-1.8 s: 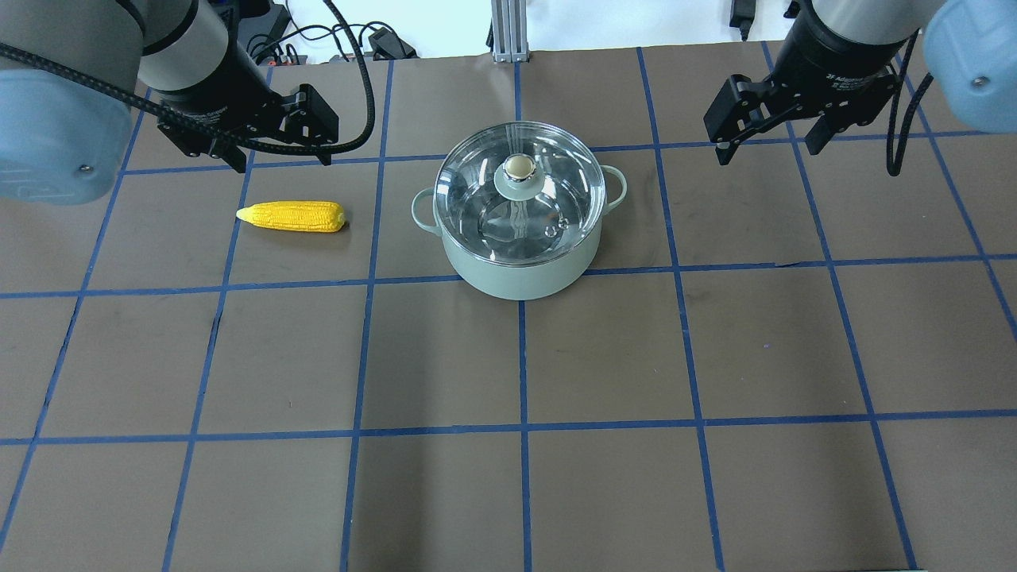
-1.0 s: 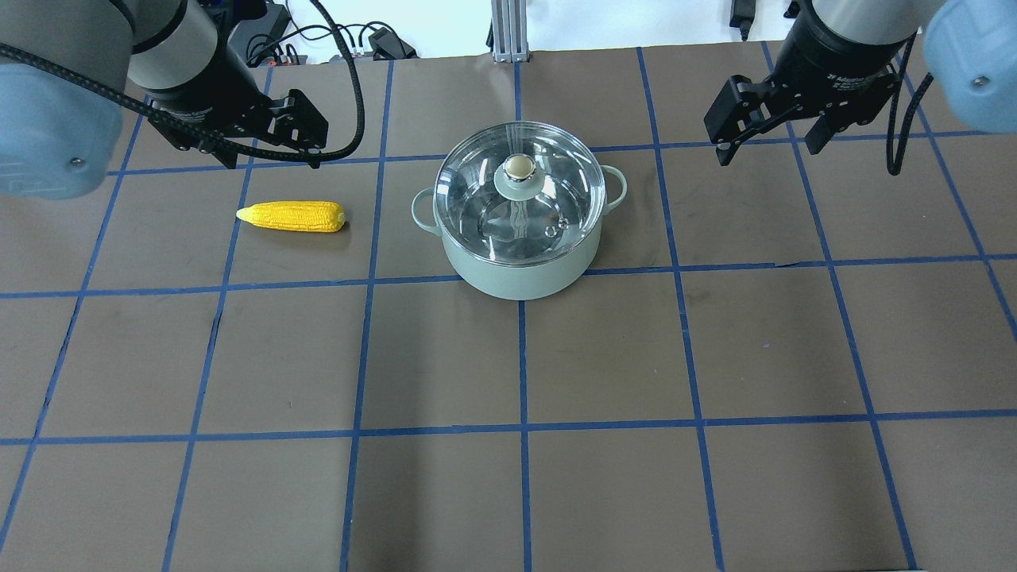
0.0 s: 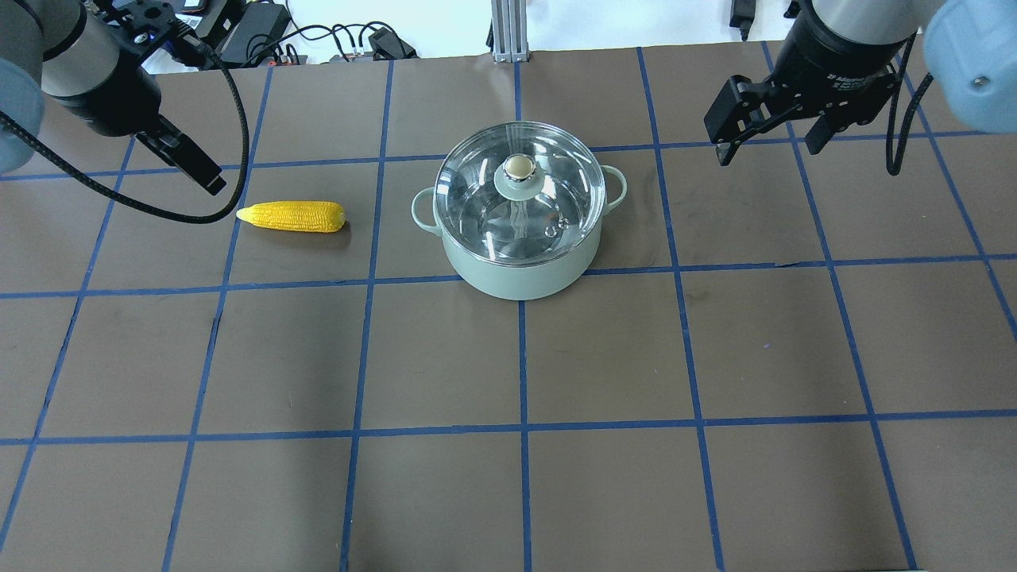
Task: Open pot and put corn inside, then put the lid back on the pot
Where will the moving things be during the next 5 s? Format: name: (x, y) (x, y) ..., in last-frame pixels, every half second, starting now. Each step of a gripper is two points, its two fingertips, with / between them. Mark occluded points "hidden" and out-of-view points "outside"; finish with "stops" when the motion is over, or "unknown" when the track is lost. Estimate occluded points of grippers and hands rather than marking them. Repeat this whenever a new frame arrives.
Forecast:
yellow corn cob: (294, 216) (294, 216) (294, 216) (294, 216) (294, 216) (294, 216) (294, 216) (295, 213) (292, 201) (310, 176) (366, 151)
glass pot lid with knob: (520, 192) (520, 192) (520, 192) (520, 192) (520, 192) (520, 192) (520, 192) (545, 176) (621, 168) (719, 175) (739, 180)
robot's left gripper: (170, 152)/(218, 188) (184, 141)/(207, 191) (212, 145)/(216, 197) (234, 162)/(231, 211) (249, 171)/(244, 218) (268, 177)/(262, 223) (279, 186)/(275, 230) (284, 194)/(280, 235) (281, 196)/(279, 217) (277, 155)/(274, 179) (334, 135)/(332, 155)
robot's right gripper: (725, 158)/(807, 148) (724, 158)/(806, 148) (710, 149)/(791, 140) (551, 124)/(624, 122) (496, 144)/(561, 147) (494, 163)/(552, 165) (505, 169)/(537, 170) (508, 152)/(541, 153) (602, 129)/(641, 126) (711, 140)/(755, 134) (721, 143)/(765, 137)

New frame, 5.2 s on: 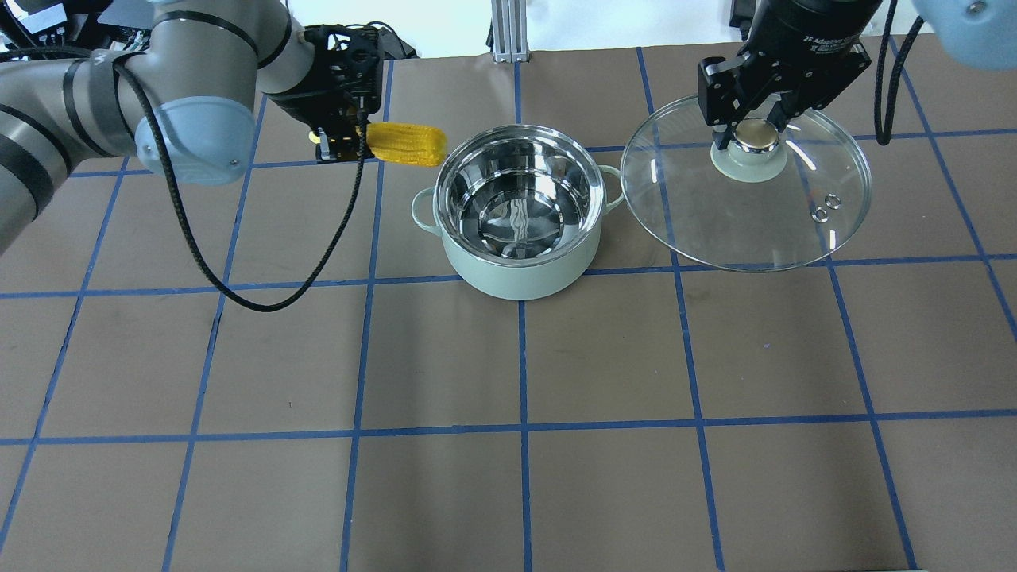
yellow corn cob: (383, 143) (465, 140) (509, 162) (512, 173) (512, 179) (516, 191) (520, 203) stops
glass pot lid with knob: (745, 181) (747, 181) (747, 181) (745, 179) (743, 177) (728, 166) (713, 155) (628, 154) (543, 174) (516, 184) (516, 189)
robot's left gripper: (367, 134)/(366, 155) (449, 137)/(451, 157) (491, 158)/(495, 177) (495, 171)/(499, 189) (495, 176)/(501, 195) (492, 159)/(513, 207) (457, 143)/(484, 194) (327, 114)/(367, 156) (245, 134)/(304, 152) (196, 160)/(271, 157) (207, 176)/(282, 157)
robot's right gripper: (722, 143)/(766, 137) (722, 143)/(766, 137) (722, 144)/(766, 137) (721, 141)/(765, 135) (721, 140)/(765, 133) (721, 140)/(765, 133) (706, 123)/(749, 116) (614, 118)/(654, 113) (527, 145)/(562, 143) (501, 155)/(535, 156) (499, 162)/(532, 162)

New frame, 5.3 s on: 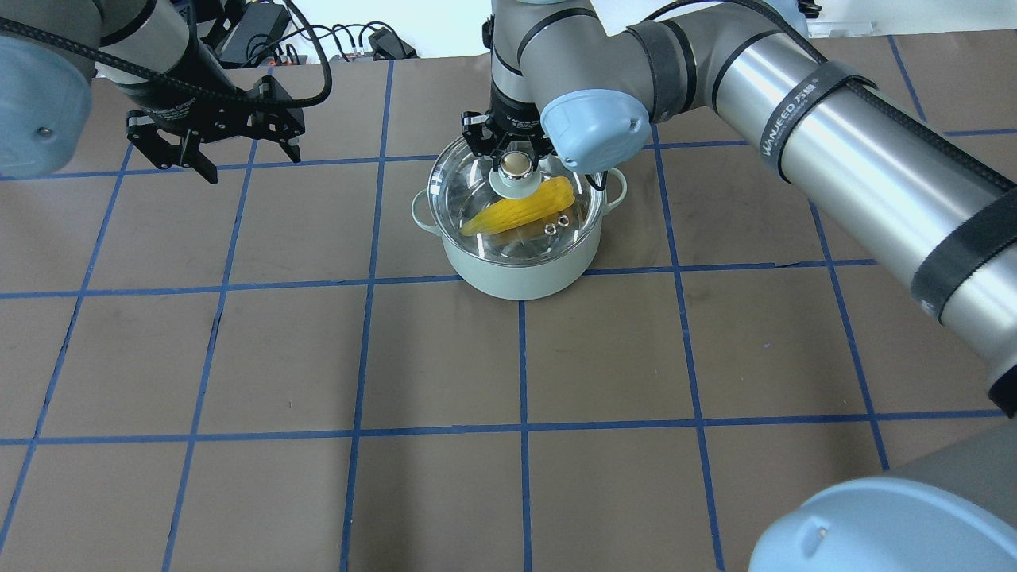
robot's right gripper: (500, 166)/(533, 166) (502, 170)/(534, 170) (505, 176)/(537, 175) (506, 169)/(538, 168) (503, 161)/(535, 160) (504, 164)/(536, 163) (504, 167)/(539, 165) (496, 150)/(560, 147) (498, 150)/(562, 149) (603, 147)/(679, 144) (665, 163)/(749, 159)

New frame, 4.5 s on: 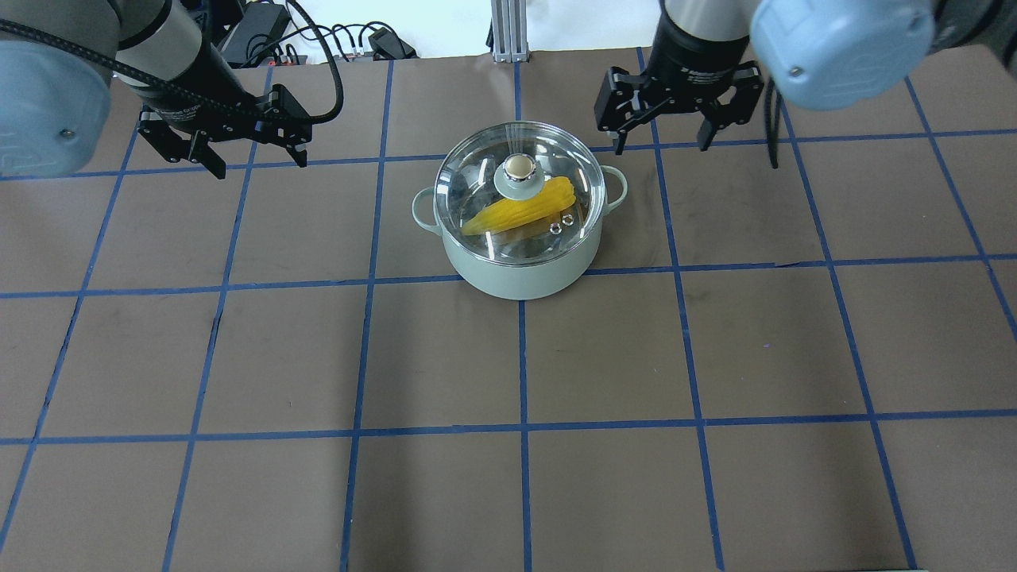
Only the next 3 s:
robot's right gripper: (616, 149)/(692, 146) (666, 163)/(750, 159) stops

